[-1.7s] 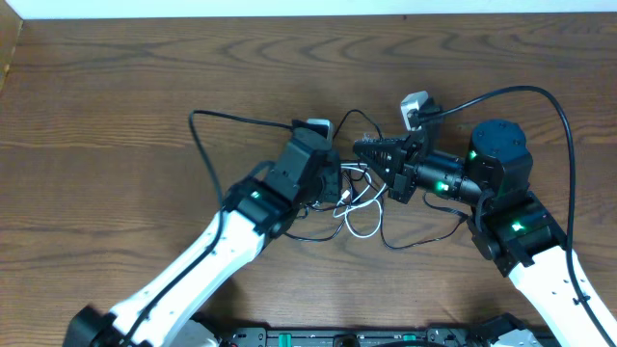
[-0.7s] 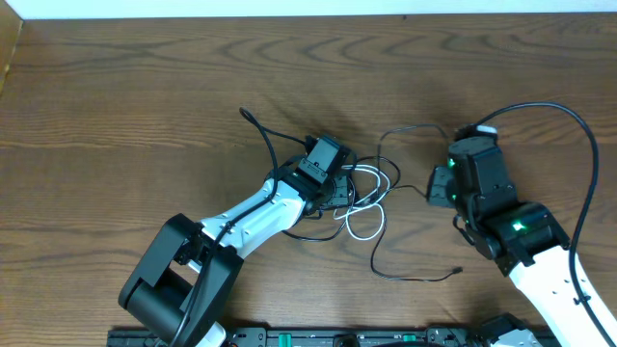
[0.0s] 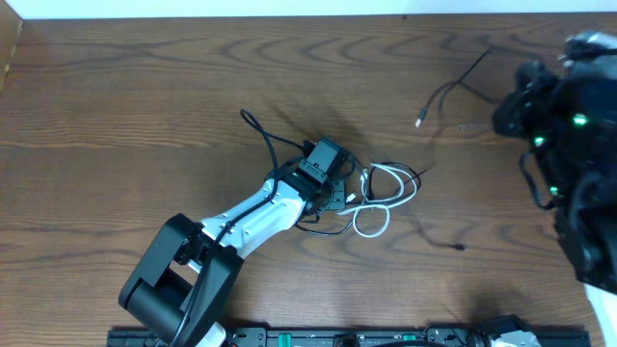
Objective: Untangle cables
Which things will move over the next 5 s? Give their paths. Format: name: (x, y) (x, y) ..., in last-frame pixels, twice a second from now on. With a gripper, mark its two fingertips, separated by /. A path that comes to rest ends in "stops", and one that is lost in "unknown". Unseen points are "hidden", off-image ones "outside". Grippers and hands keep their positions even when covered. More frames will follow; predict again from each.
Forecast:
black USB cable: (442, 149) (472, 144) (502, 145) (529, 172) (539, 182) (537, 180) (535, 178) (533, 170) (535, 165) (547, 172) (559, 179)
robot's right gripper: (526, 67)/(526, 67) (573, 21)/(573, 21) (595, 84)/(595, 84) outside outside (541, 149)/(575, 176) (503, 182)/(524, 198) (506, 194)/(507, 195) (530, 123)/(530, 123) outside (558, 114)/(582, 126)

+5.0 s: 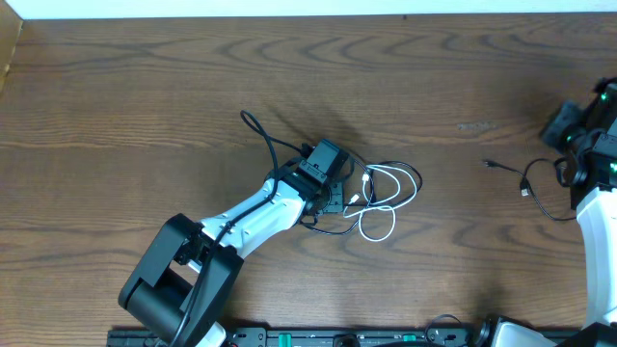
robot's right gripper: (558, 114)/(582, 126) (494, 143)/(530, 151) (483, 170)/(512, 166) (500, 167)/(504, 166) (516, 167)/(516, 167) outside (571, 122)/(605, 132) (452, 157)/(478, 161) (391, 179)/(415, 166) (374, 188)/(391, 176) (395, 182)/(395, 182)

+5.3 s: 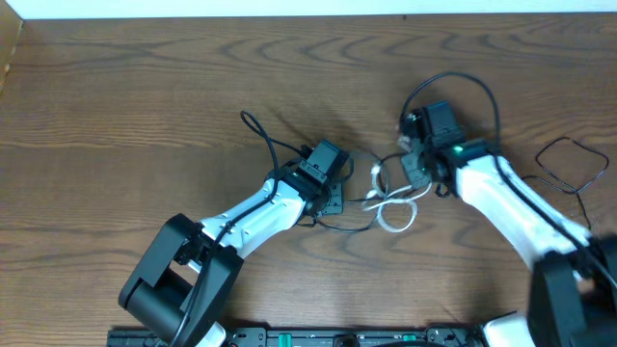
white cable: (397, 192) (466, 111) (482, 106) (444, 111) (410, 113) (393, 113) (398, 109) (406, 104) (441, 129) (486, 153) (545, 143)
black cable: (368, 187) (442, 156) (447, 154) (440, 163) (418, 178) (399, 179) (391, 179) (370, 179) (349, 173) (328, 166) (316, 156)
robot's left gripper: (323, 200)/(332, 200) (323, 200)/(332, 200) (323, 200)/(332, 200) (362, 183)/(377, 185) (365, 183)/(383, 185) (367, 180)/(385, 182) (375, 184)/(393, 185) (358, 198)/(359, 198) (329, 200)/(330, 200) (290, 187)/(291, 187) (263, 166)/(264, 166)
robot's right gripper: (422, 161)/(422, 161) (507, 74)/(507, 74) (504, 89)/(504, 89) (448, 97)/(448, 97) (402, 69)/(402, 69) (396, 72)/(396, 72) (399, 68)/(399, 68) (415, 76)/(415, 76) (546, 137)/(546, 137) (601, 150)/(601, 150) outside

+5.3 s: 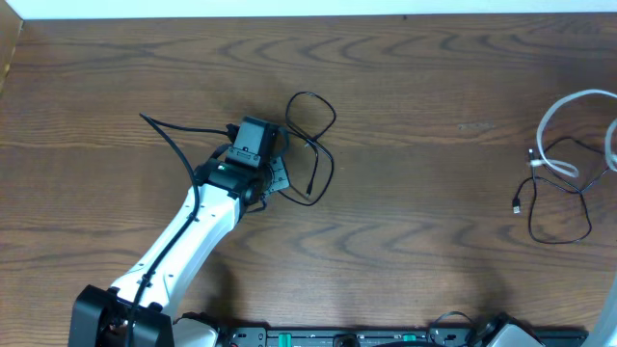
white cable: (580, 137) (572, 172) (569, 178) (571, 177) (574, 176) (574, 176) (574, 176) (573, 176) (570, 178) (573, 184) (576, 185)
black cable: (308, 150) (314, 155) (334, 159) (339, 164) (346, 169) (357, 166) (368, 149) (395, 142) (532, 95) (594, 115) (581, 131)
robot's left gripper: (269, 172)/(271, 172) (285, 180)/(286, 179) (325, 179)/(327, 179) (325, 163)/(327, 164) (337, 172)/(338, 173) (338, 180)/(346, 184) (326, 193)/(336, 196) (319, 197)/(330, 198) (317, 202)/(327, 202) (317, 202)/(327, 203) (275, 168)/(289, 168)
robot's right gripper: outside outside (533, 115)/(555, 133) (400, 164)/(432, 156) (351, 168)/(372, 149) (391, 154)/(391, 154) (429, 161)/(429, 161) (434, 151)/(434, 151) outside outside (481, 102)/(510, 113)

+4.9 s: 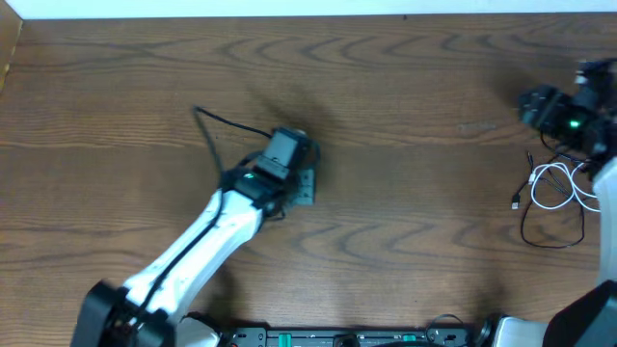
robot's left gripper: (294, 182)/(307, 182) (214, 207)/(239, 198) (220, 237)/(248, 232) (201, 230)/(250, 230) stops
robot's right gripper: (515, 97)/(544, 111) (419, 164)/(461, 167) (430, 201)/(476, 206) (444, 199)/(494, 198) (443, 200)/(493, 200) (455, 202)/(508, 200) (463, 196)/(521, 189) (469, 184)/(529, 178) (452, 196)/(505, 192) stops

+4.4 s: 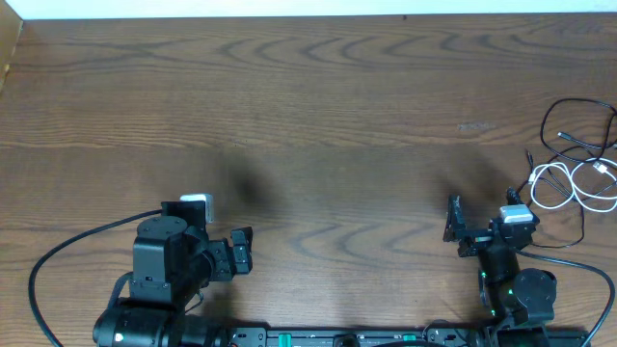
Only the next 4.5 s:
robot's left gripper: (201, 230)/(250, 230) (201, 230)/(250, 230) (200, 228)/(249, 231) (201, 190)/(251, 201) (200, 182)/(253, 196) (205, 191)/(255, 204) (198, 191)/(248, 202) stops

